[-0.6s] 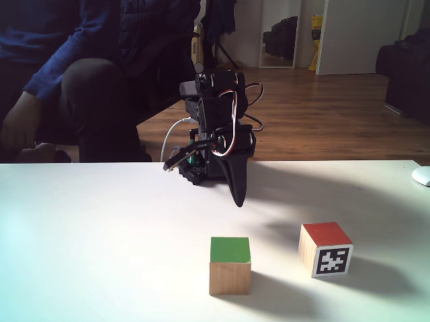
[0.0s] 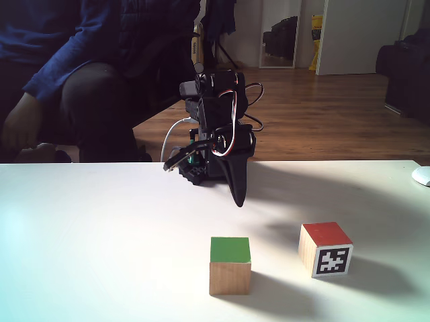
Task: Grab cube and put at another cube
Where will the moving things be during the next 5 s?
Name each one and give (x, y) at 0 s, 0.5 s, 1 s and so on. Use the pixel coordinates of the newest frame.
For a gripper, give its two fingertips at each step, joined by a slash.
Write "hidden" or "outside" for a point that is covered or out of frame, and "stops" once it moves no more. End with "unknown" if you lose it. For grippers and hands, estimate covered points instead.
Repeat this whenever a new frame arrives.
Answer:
green-topped wooden cube: (230, 266) (230, 266) (230, 266) (230, 266) (230, 266) (230, 266) (230, 266) (233, 259) (255, 236) (303, 204) (318, 203)
gripper: (240, 206)/(240, 206) (231, 193)/(232, 191) (232, 187)/(237, 190) (232, 217)/(233, 242) (226, 245)/(225, 280) (224, 261)/(220, 301) (234, 265)/(234, 303) (233, 268)/(233, 292) (267, 222)/(274, 238) (306, 200)/(319, 214) (319, 203)/(334, 218)

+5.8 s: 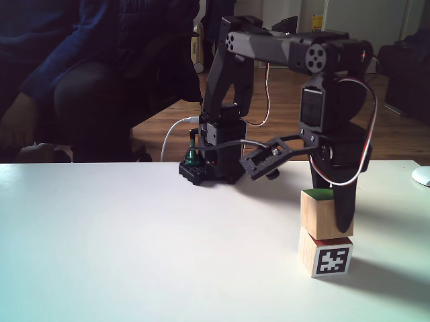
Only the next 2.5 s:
gripper: (325, 212)/(340, 229) (326, 210)/(348, 237) (330, 163)/(361, 185) (249, 105)/(253, 86) (220, 194)/(220, 194) (214, 205)/(214, 205)

